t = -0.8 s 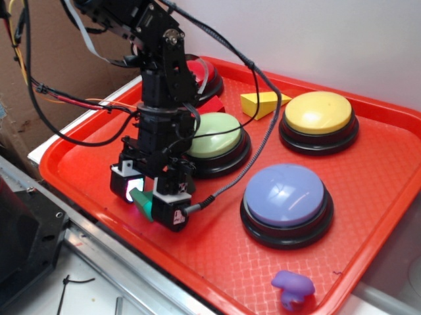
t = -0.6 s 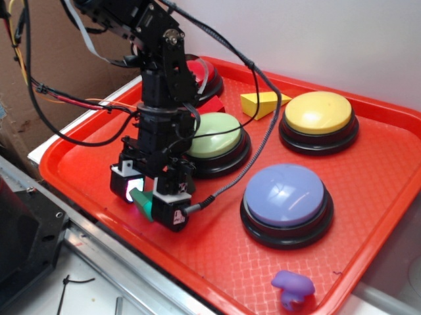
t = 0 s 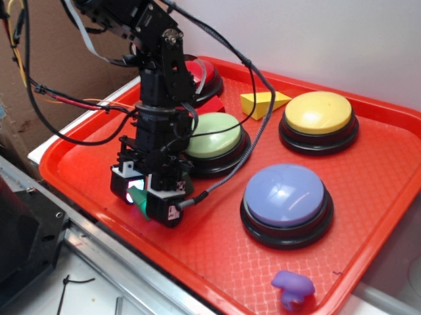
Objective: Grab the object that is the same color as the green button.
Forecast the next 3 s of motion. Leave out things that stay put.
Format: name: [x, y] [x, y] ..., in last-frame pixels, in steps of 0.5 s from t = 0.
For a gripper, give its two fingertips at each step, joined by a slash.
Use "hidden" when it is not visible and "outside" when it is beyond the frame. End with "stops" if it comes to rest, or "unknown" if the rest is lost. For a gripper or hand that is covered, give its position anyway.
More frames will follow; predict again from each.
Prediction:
green wedge block: [160, 190] [144, 141] [128, 90] [112, 39] [104, 22] [98, 13] [92, 4]
robot's right gripper: [144, 209]/[170, 224] [117, 154]/[146, 167] [73, 63]/[100, 71] [84, 57]/[112, 64] [91, 56]/[120, 64] [88, 46]/[117, 52] [78, 8]/[107, 10]

